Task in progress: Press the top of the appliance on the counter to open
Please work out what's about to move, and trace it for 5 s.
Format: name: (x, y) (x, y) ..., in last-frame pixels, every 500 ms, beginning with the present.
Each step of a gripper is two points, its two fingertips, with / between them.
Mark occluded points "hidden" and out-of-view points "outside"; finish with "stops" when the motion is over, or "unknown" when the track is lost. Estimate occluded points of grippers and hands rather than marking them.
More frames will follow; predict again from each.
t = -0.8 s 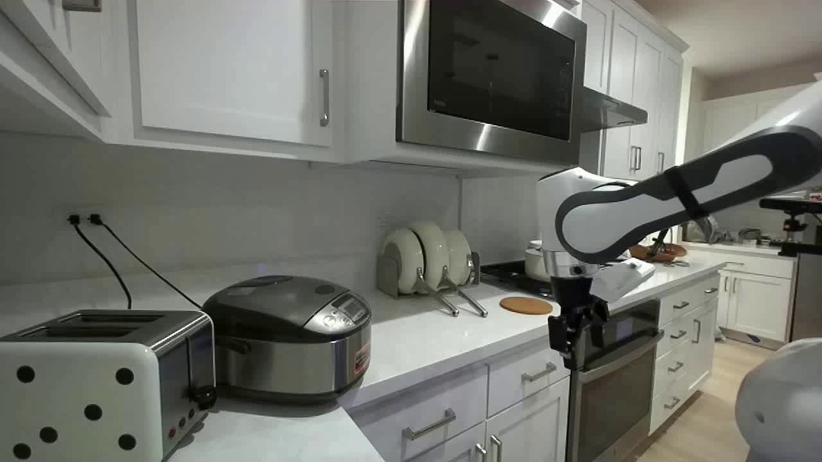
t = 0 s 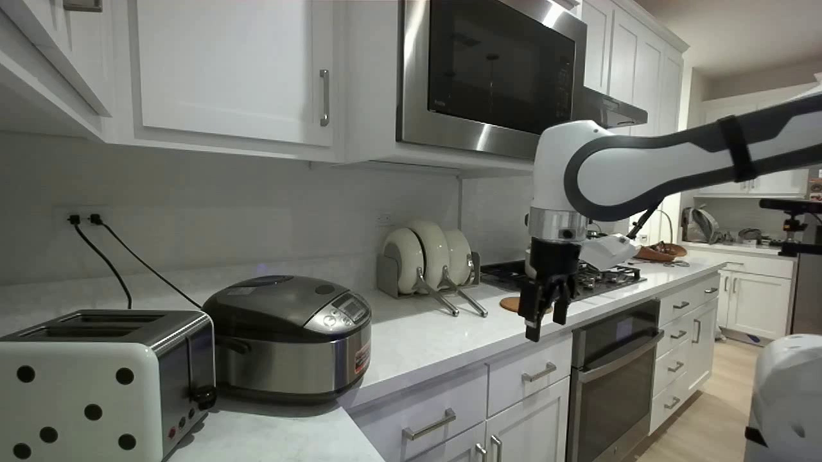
gripper: (556, 323)/(532, 339) (518, 290)/(494, 299) (482, 272)/(458, 282) (438, 270)/(412, 281) (399, 264)/(369, 273) (361, 268)/(340, 275) (333, 274)/(330, 275) (320, 283)/(318, 283) stops

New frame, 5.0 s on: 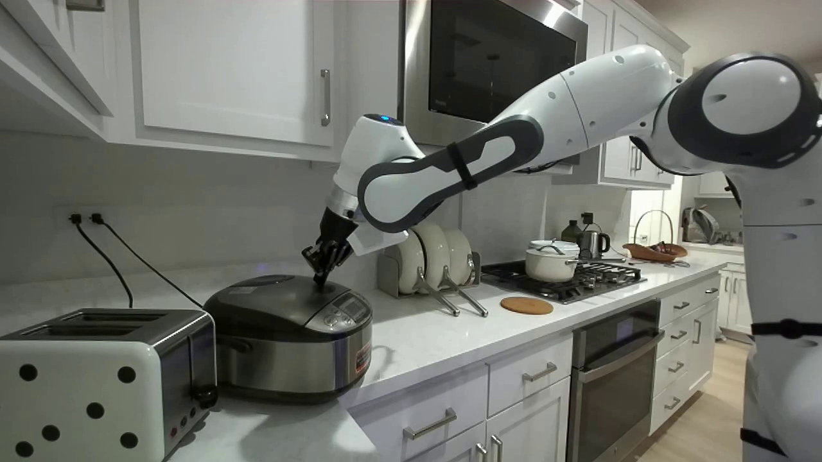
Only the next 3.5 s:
black rice cooker lid: (275, 299) (275, 299) (275, 299) (275, 296) (250, 270) (226, 245) stops
gripper: (319, 281)/(318, 281) (330, 287)/(330, 287) (332, 287)/(331, 287) (333, 285)/(332, 285) (347, 252)/(347, 252) (368, 240)/(367, 240) (402, 219)/(402, 219) (448, 200)/(447, 200)

